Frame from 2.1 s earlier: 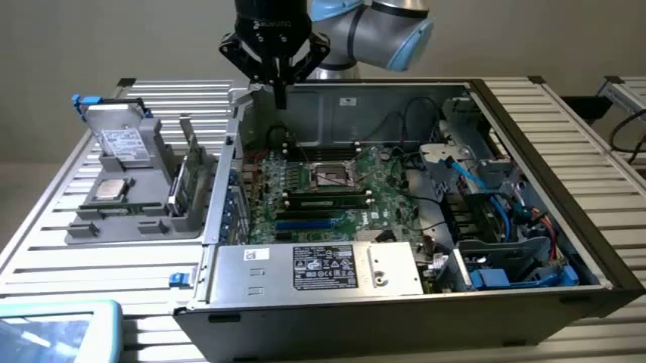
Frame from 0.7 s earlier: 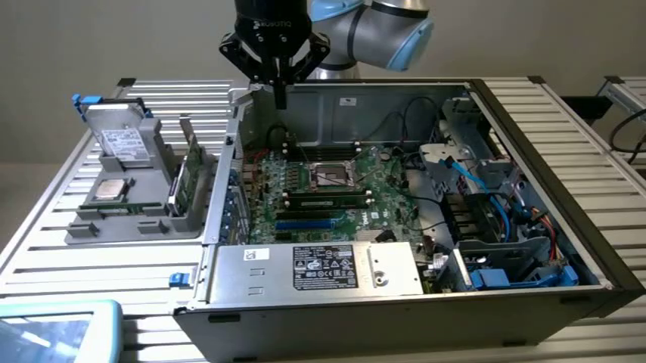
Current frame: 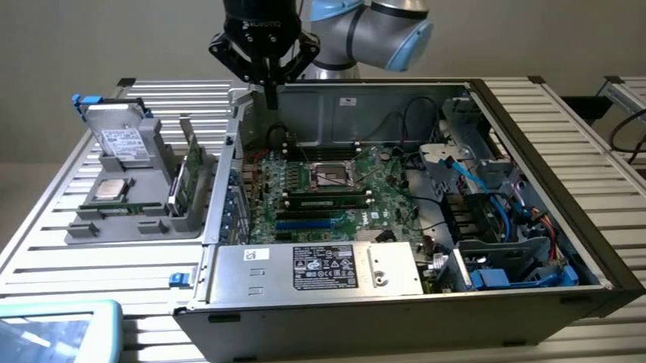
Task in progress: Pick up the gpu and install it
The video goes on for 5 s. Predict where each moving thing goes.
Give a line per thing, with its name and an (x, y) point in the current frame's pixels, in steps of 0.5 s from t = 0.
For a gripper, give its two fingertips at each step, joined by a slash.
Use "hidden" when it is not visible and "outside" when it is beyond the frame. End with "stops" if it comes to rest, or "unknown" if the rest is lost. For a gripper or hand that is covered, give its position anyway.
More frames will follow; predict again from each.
gripper: (271, 105)/(271, 105) (256, 105)/(256, 105) (243, 106)/(242, 106) (227, 106)/(227, 106) (210, 107)/(209, 107) (193, 108)/(193, 108) (178, 108)/(178, 108) (165, 109)/(165, 109) (152, 111)/(152, 111) (147, 111)/(146, 111) (149, 106)/(148, 106)

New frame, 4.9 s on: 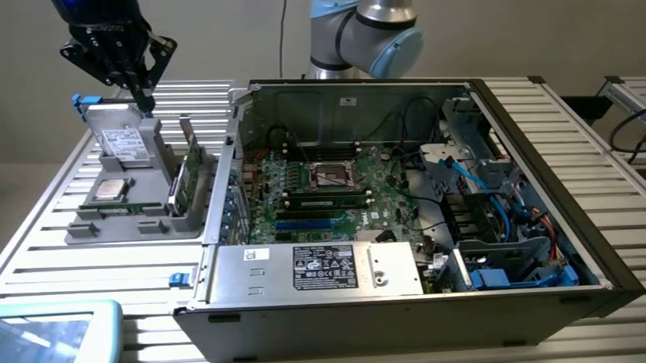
gripper: (148, 107)/(148, 107) (149, 105)/(149, 105) (149, 105)/(149, 105) (149, 105)/(149, 105) (151, 105)/(147, 105) (157, 106)/(141, 105) (159, 108)/(143, 108) (163, 112)/(142, 112) (167, 116)/(142, 116) (166, 121)/(142, 121) (167, 126)/(143, 126)

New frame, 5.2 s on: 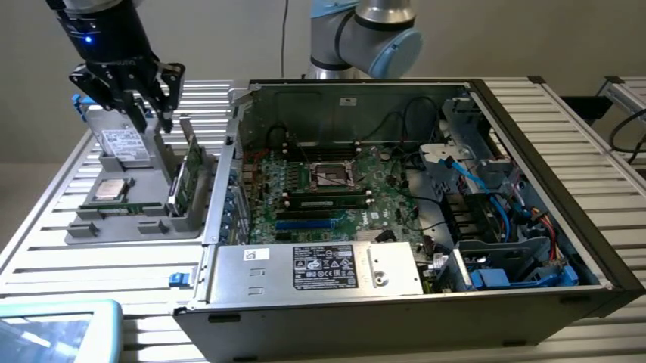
gripper: (168, 128)/(143, 128) (170, 132)/(146, 132) (171, 137)/(148, 137) (173, 142)/(150, 142) (175, 147)/(152, 147) (177, 150)/(154, 150) (179, 155)/(156, 155) (180, 160)/(158, 160) (184, 163)/(161, 163) (185, 166)/(163, 167) (185, 168)/(163, 168)

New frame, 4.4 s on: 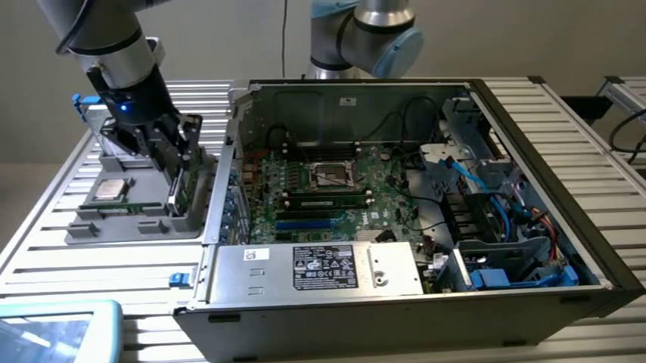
gripper: (185, 166)/(163, 166) (185, 168)/(164, 168) (187, 169)/(165, 170) (188, 172)/(166, 172) (187, 174)/(165, 174) (188, 176)/(167, 176) stops

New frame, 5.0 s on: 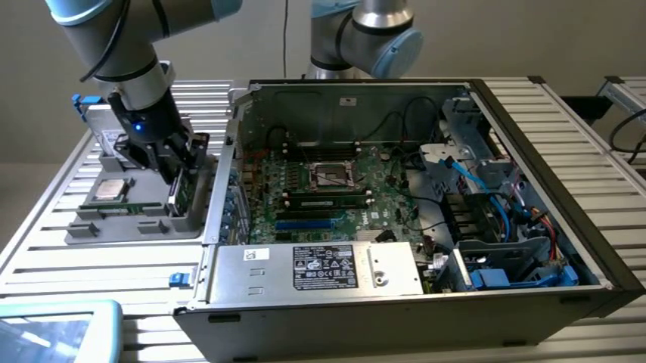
green graphics card: (186, 172) (186, 172) (186, 172) (186, 172) (186, 173) (185, 173) (185, 173) (184, 172) (181, 168) (177, 161) (172, 152)
gripper: (191, 179)/(170, 179) (192, 179)/(171, 179) (192, 178)/(171, 178) (192, 179)/(172, 179) (193, 179)/(172, 179) (191, 180)/(175, 180) (188, 180)/(178, 180) (188, 180)/(178, 180) (184, 172)/(174, 172) (180, 163)/(170, 162) (176, 152)/(165, 152)

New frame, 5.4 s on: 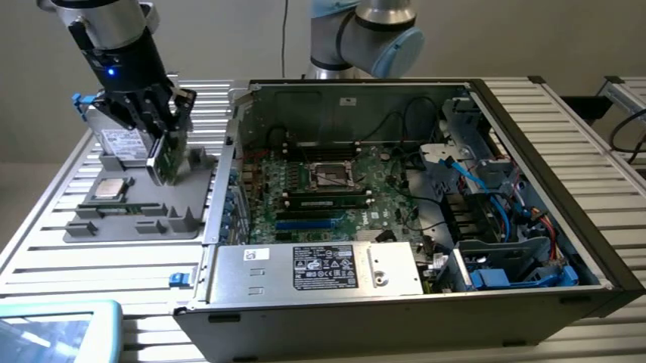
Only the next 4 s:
green graphics card: (169, 145) (165, 135) (161, 124) (163, 111) (168, 98) (176, 90) (184, 82) (192, 74) (200, 66)
gripper: (173, 144)/(161, 144) (168, 133)/(156, 133) (164, 121)/(152, 120) (165, 108)/(153, 107) (172, 94)/(159, 93) (179, 79)/(165, 78) (186, 64)/(172, 63) (198, 59)/(183, 59) (207, 59)/(193, 58)

